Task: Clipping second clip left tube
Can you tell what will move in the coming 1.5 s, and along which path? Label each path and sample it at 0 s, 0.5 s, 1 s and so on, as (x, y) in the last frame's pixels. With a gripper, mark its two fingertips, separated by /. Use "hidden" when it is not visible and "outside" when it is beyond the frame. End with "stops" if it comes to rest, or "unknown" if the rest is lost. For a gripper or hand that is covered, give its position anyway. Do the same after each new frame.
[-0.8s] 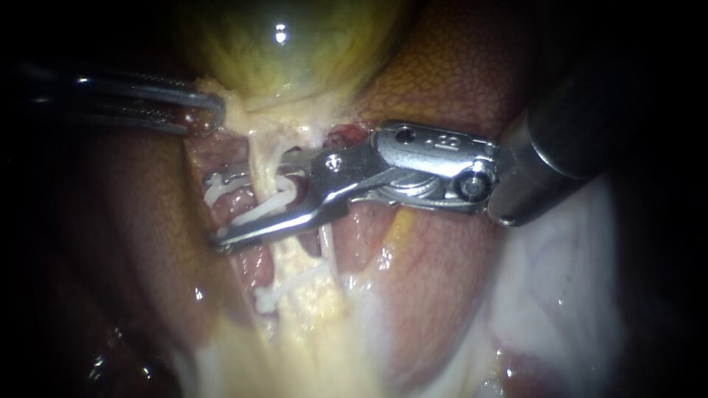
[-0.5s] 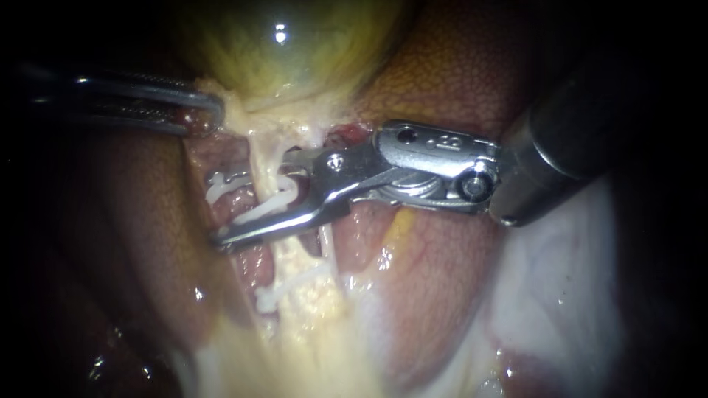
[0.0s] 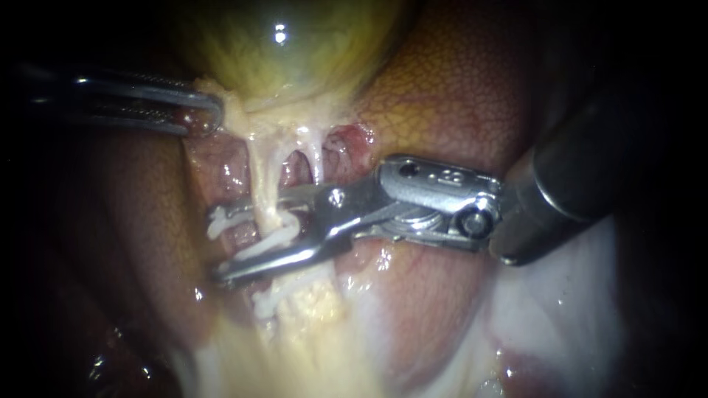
white surgical clip: (256, 235) (257, 261) (258, 282) (257, 283)
right gripper: (210, 214)/(215, 277) (212, 253)/(216, 298) (212, 283)/(216, 312) (206, 285)/(208, 301)

